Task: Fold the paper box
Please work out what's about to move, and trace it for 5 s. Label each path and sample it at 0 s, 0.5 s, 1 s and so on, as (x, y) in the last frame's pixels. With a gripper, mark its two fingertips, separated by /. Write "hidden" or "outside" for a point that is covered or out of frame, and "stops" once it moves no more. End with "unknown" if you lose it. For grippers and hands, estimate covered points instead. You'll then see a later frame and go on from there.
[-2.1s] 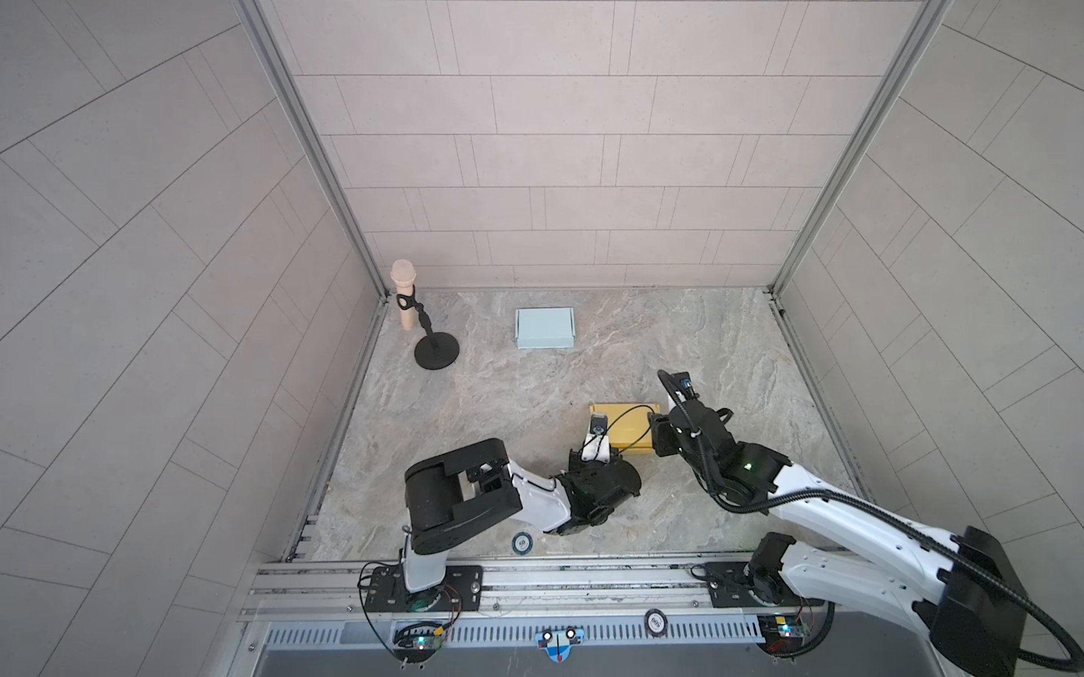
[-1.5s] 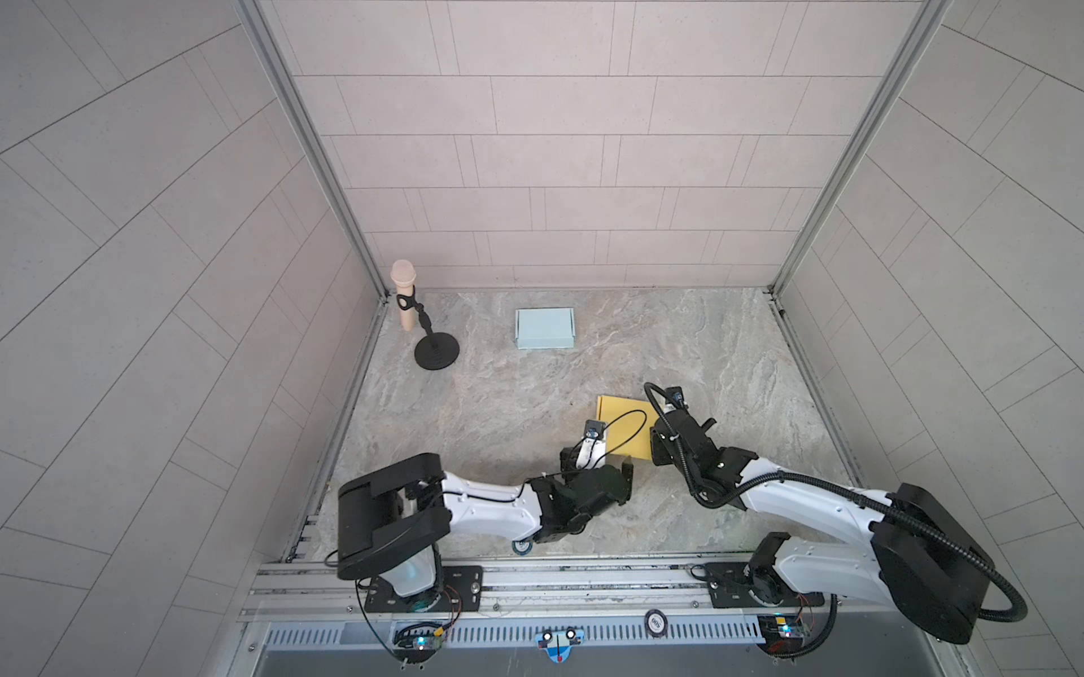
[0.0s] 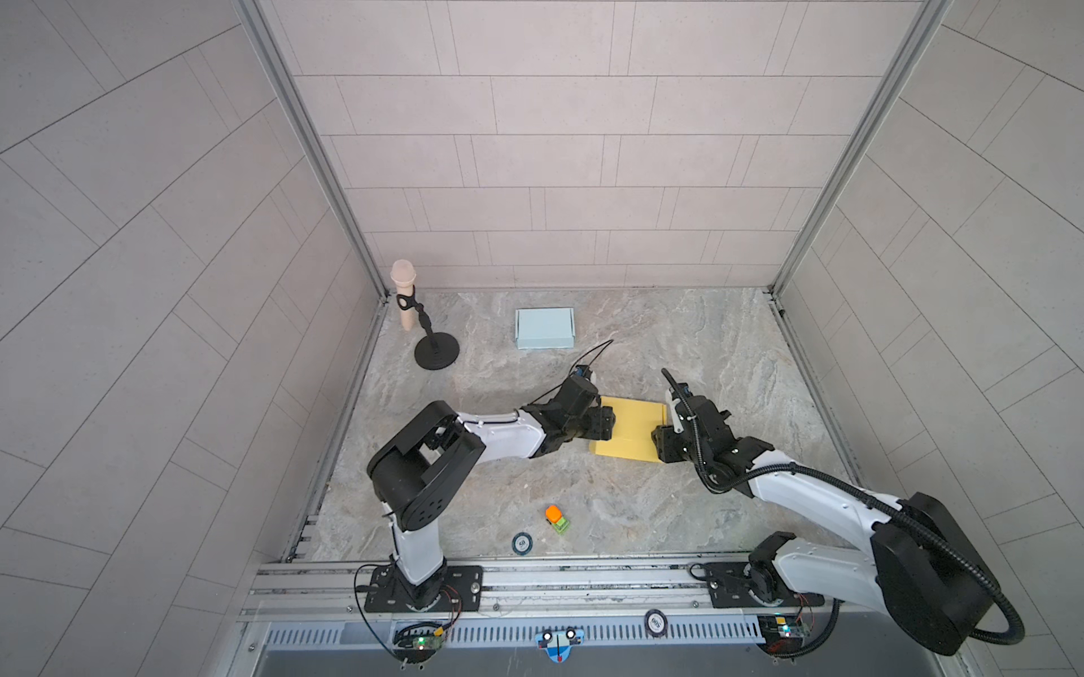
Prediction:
left gripper: (606, 410)/(611, 423) (609, 419)/(615, 432) (612, 428)/(618, 440) stops

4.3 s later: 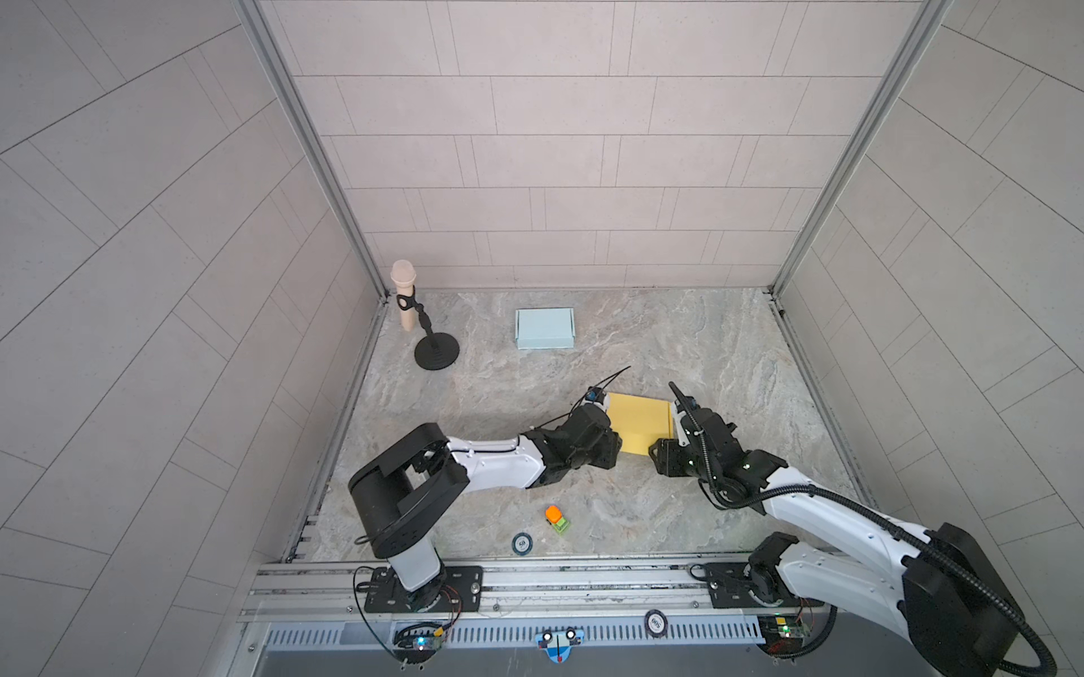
left gripper: (613, 432)/(620, 442) (610, 432)/(617, 442) (608, 429)/(615, 440) (608, 428)/(615, 440) (609, 427)/(616, 439) (615, 418)/(622, 430) (623, 415)/(630, 427) (614, 421)/(621, 431) (610, 425)/(620, 436) (596, 406)/(601, 418) (611, 396)/(618, 410)
right gripper: (649, 449)/(659, 438) (650, 450)/(659, 440) (652, 446)/(660, 436) (655, 419)/(663, 408) (639, 396)/(645, 383) (628, 387)/(633, 375) (625, 383)/(630, 371) (625, 390)/(630, 378) (638, 383)/(644, 370) (655, 420)/(664, 405) (647, 428)/(659, 411)

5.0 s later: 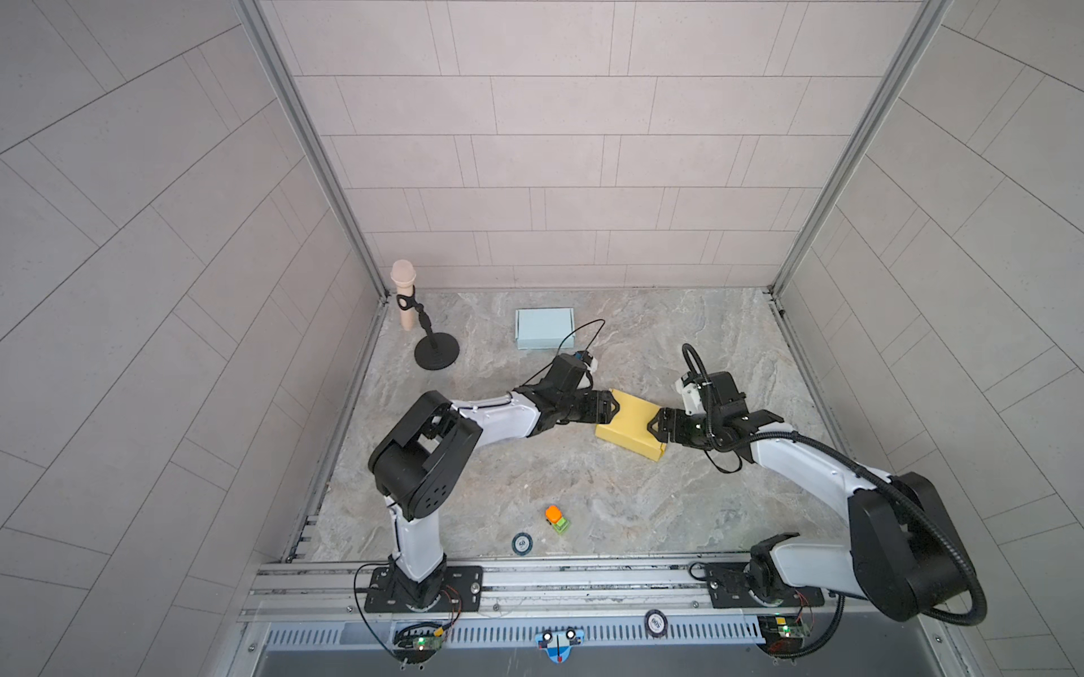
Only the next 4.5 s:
yellow paper box: (632, 423) (622, 420) (578, 413) (556, 409) stops
left gripper: (611, 396)/(618, 410) (601, 394)/(608, 408) (556, 397)/(563, 411) (538, 392)/(544, 406) (519, 386)/(527, 406) (404, 400)/(475, 385) (399, 406)/(463, 396) (410, 383)/(467, 374) stops
right gripper: (647, 428)/(659, 411) (628, 418)/(639, 401) (582, 405)/(589, 388) (560, 407)/(566, 390) (597, 390)/(602, 375) (679, 394)/(683, 373) (706, 412)/(709, 392) (703, 412)/(706, 394) (699, 404)/(704, 385) (697, 401)/(702, 382)

